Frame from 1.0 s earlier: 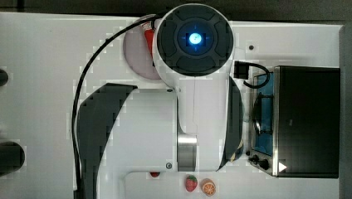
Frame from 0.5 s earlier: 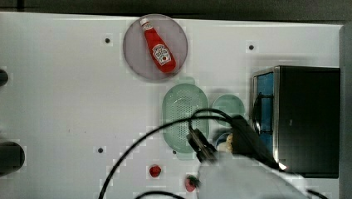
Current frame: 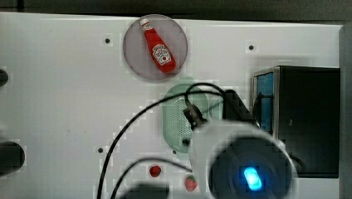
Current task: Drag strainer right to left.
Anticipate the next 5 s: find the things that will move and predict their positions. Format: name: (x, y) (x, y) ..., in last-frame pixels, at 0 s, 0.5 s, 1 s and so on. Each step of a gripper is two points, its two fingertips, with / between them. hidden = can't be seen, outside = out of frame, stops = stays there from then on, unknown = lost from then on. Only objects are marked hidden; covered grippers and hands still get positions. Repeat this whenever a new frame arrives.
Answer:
green oval strainer: (185, 118) (185, 118) (185, 118) (185, 118) (174, 120) (164, 118) (149, 123) (127, 123) (108, 118) (94, 115) (78, 118)
gripper: (215, 154)/(194, 119) (189, 135)/(180, 109) (183, 131)/(179, 106) (173, 134)/(171, 112) (165, 137)/(163, 116) (149, 133)/(147, 111) (133, 138)/(131, 115) (112, 137)/(112, 114) (91, 130)/(92, 108) (79, 128)/(81, 105) (66, 131)/(67, 109)

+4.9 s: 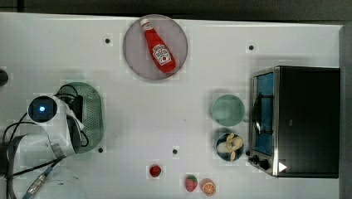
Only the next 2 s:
gripper: (68, 130)/(69, 108) (60, 132)/(61, 110) (71, 138)/(66, 114) (137, 93)/(115, 62) (256, 130)/(238, 95)

